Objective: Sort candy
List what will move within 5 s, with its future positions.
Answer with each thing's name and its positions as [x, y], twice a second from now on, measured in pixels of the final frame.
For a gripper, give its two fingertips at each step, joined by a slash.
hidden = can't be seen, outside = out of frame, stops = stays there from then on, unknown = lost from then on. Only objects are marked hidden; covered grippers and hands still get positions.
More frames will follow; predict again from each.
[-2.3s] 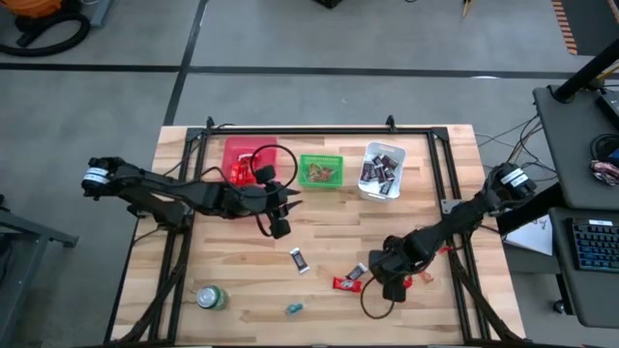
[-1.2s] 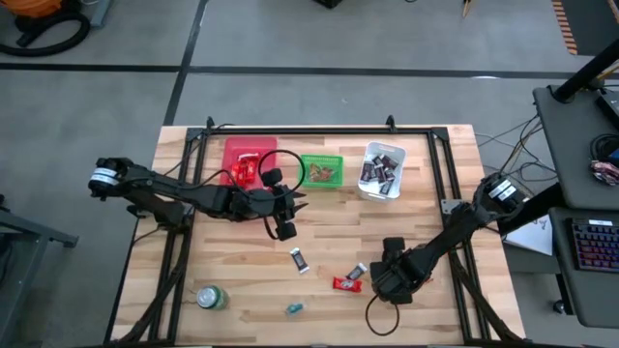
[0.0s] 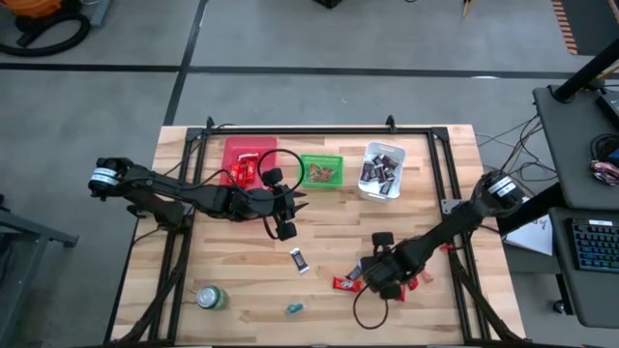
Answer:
robot's left gripper: [306, 196]/[308, 202] [306, 196]/[308, 202] [306, 196]/[308, 203] [306, 197]/[307, 203] [304, 200]/[305, 206] [298, 240]/[297, 247] [296, 255]/[292, 267] [302, 253]/[296, 265] [301, 256]/[296, 265] [300, 259]/[299, 261] [303, 252]/[302, 254]
robot's right gripper: [377, 268]/[377, 267] [359, 215]/[360, 214] [381, 161]/[381, 160] [381, 159]/[384, 154] [373, 167]/[379, 160] [363, 203]/[366, 195] [366, 233]/[367, 224] [362, 238]/[363, 229] [360, 239]/[361, 230] [360, 240]/[361, 231] [345, 236]/[348, 229]

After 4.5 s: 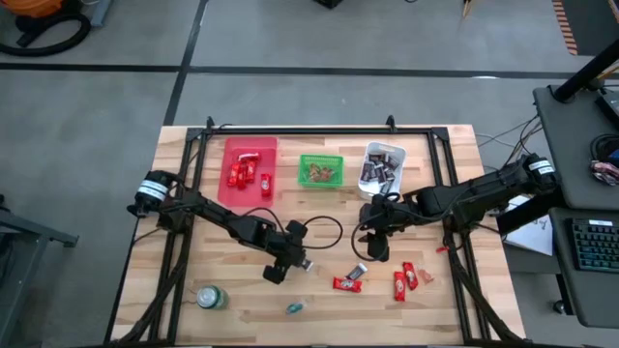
dark chocolate bar with silver ends: [302, 261] [304, 253] [307, 254] [307, 252] [306, 249] [306, 245] [304, 241] [308, 240] [319, 237] [323, 237] [324, 237]
robot's left gripper: [300, 259]/[299, 261] [303, 252]/[302, 254] [306, 249]/[306, 251] [303, 254]/[302, 256] [306, 240]/[306, 242] [305, 242]/[304, 244] [307, 235]/[306, 237] [303, 230]/[303, 232] [304, 236]/[304, 239] [313, 237]/[313, 240] [313, 240]/[313, 242]
robot's right gripper: [360, 240]/[361, 231] [345, 236]/[348, 229] [345, 236]/[349, 230] [337, 248]/[340, 241] [323, 261]/[326, 253] [316, 256]/[318, 248] [307, 253]/[308, 245] [311, 252]/[313, 244] [326, 249]/[328, 241] [335, 239]/[339, 232] [330, 240]/[337, 230]

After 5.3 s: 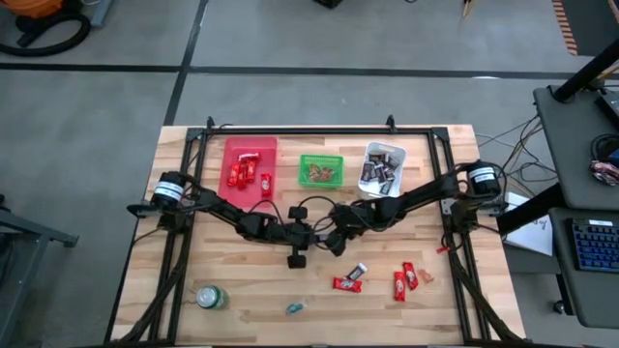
dark chocolate bar with silver ends: [324, 238] [324, 238] [324, 239] [326, 238] [346, 217] hidden hidden hidden hidden hidden hidden
robot's left gripper: [313, 240]/[313, 242] [314, 240]/[313, 243] [314, 241]/[314, 243] [311, 236]/[311, 238] [309, 238]/[309, 240] [312, 239]/[312, 241] [311, 239]/[311, 241] [299, 240]/[299, 245] [289, 273]/[285, 289] [299, 290]/[296, 303] [299, 300]/[297, 313]
robot's right gripper: [325, 243]/[332, 234] [326, 240]/[329, 237] [328, 237]/[328, 237] [327, 235]/[327, 235] [342, 215]/[342, 215] [381, 177]/[381, 177] [379, 175]/[379, 175] [379, 176]/[383, 173] [373, 174]/[379, 170] [372, 176]/[377, 172] [370, 180]/[375, 175]

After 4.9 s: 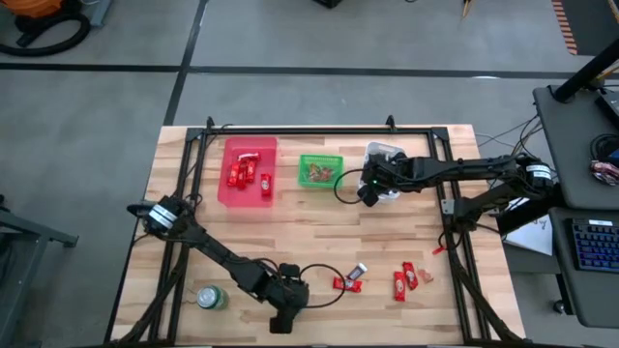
red KitKat bar: [410, 276] [410, 276] [410, 276] [410, 276] [410, 276] [410, 276] [410, 276] hidden hidden hidden [349, 261]
robot's left gripper: [299, 300]/[298, 313] [297, 304]/[297, 306] [304, 254]/[304, 254] [311, 167]/[311, 167] [310, 161]/[311, 163] [312, 163]/[314, 171] [319, 195]/[320, 202] [306, 202]/[307, 209] [304, 204]/[305, 211] [307, 212]/[308, 219] [327, 238]/[325, 249]
robot's right gripper: [370, 180]/[375, 175] [370, 180]/[375, 175] [368, 171]/[373, 166] [360, 187]/[365, 182] [359, 203]/[362, 197] [364, 233]/[367, 228] [399, 274]/[405, 270] [407, 286]/[415, 281] [408, 283]/[415, 276] [404, 272]/[404, 272] [355, 260]/[355, 259]

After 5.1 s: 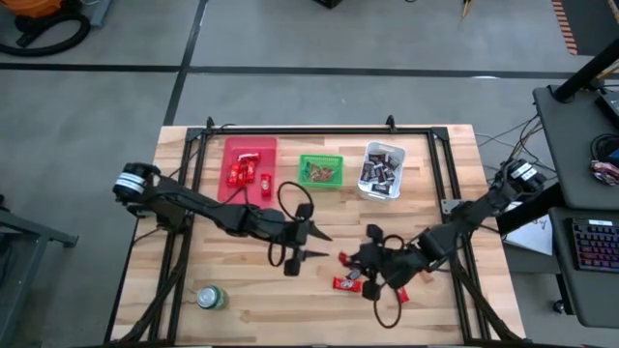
red KitKat bar: [349, 261] [343, 262] [343, 261] [343, 261] hidden hidden hidden hidden [255, 162] stops
robot's left gripper: [331, 242]/[328, 254] [339, 252]/[333, 270] [338, 256]/[335, 264] [334, 257]/[334, 257] [282, 185]/[282, 185] [261, 155]/[261, 155] [263, 151]/[266, 154] [283, 171]/[288, 177] [299, 201]/[302, 210] [305, 198]/[309, 207] [311, 206]/[315, 214]
robot's right gripper: [346, 262]/[347, 261] [340, 262]/[340, 261] [340, 262]/[340, 260] [338, 260]/[339, 253] [340, 248]/[343, 233] [337, 240]/[341, 226] [338, 240]/[342, 226] [350, 244]/[354, 232] [408, 264]/[417, 257] [420, 272]/[429, 266] [417, 273]/[425, 266]

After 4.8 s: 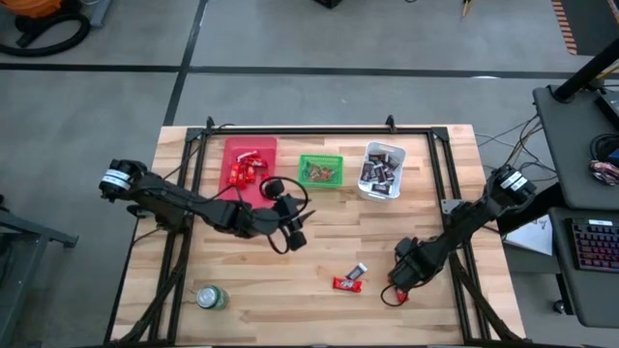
robot's left gripper: [311, 201]/[315, 210] [311, 214]/[315, 222] [311, 221]/[314, 229] [312, 221]/[315, 230] [304, 215]/[307, 224] [299, 217]/[302, 226] [299, 217]/[302, 226] [299, 218]/[302, 226] [305, 221]/[307, 230] [306, 221]/[308, 230] [309, 220]/[312, 229]
robot's right gripper: [418, 273]/[426, 266] [417, 272]/[424, 266] [416, 272]/[423, 265] [402, 267]/[402, 267] [331, 209]/[331, 209] [312, 162]/[312, 162] [312, 158]/[315, 155] [318, 187]/[321, 180] [341, 244]/[343, 237] [399, 281]/[406, 275] [395, 291]/[404, 283]

